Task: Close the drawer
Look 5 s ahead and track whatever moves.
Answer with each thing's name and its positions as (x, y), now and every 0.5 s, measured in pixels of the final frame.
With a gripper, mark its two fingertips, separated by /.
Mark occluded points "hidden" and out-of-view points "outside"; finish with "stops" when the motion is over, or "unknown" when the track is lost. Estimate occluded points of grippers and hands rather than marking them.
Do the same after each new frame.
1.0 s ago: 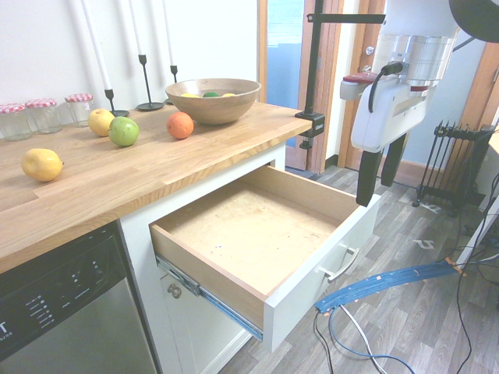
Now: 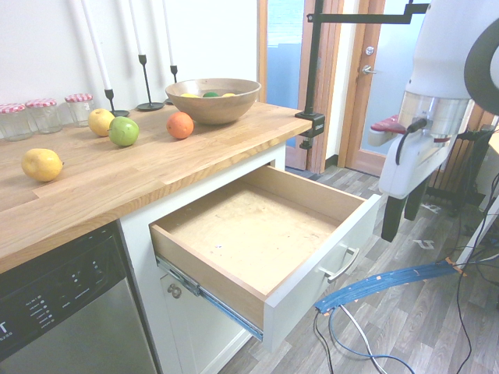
wooden drawer with white front: (262, 242) (262, 242) (262, 242) (262, 242) (262, 242) (262, 242) (262, 242) (262, 242) (257, 240) (247, 235) (233, 228)
robot gripper: (388, 240)/(410, 219) (391, 273)/(412, 252) (383, 297)/(402, 274) (360, 300)/(376, 276) (355, 298)/(371, 276) (358, 293)/(370, 278) (359, 287)/(365, 280) (359, 282)/(363, 280) (344, 276)/(348, 273) (329, 272)/(333, 271) (308, 262)/(312, 261)

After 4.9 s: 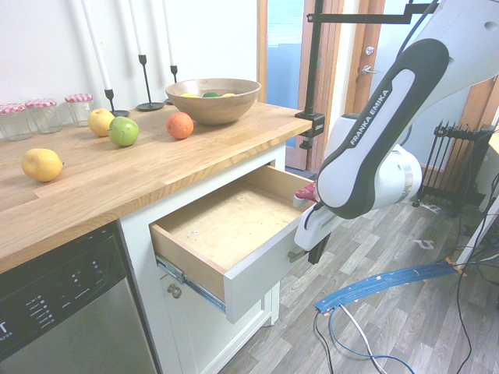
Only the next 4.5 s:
wooden drawer with white front: (235, 230) (221, 223) (211, 218) (200, 213) (189, 208) (187, 207) (185, 206) stops
robot gripper: (313, 263)/(317, 262) (290, 259)/(294, 257) (276, 251)/(280, 249) (262, 243)/(266, 242) (249, 235)/(253, 234) (246, 235)/(250, 234) (244, 235)/(247, 234) (241, 235)/(245, 234) (248, 232)/(252, 231) (270, 240)/(280, 235)

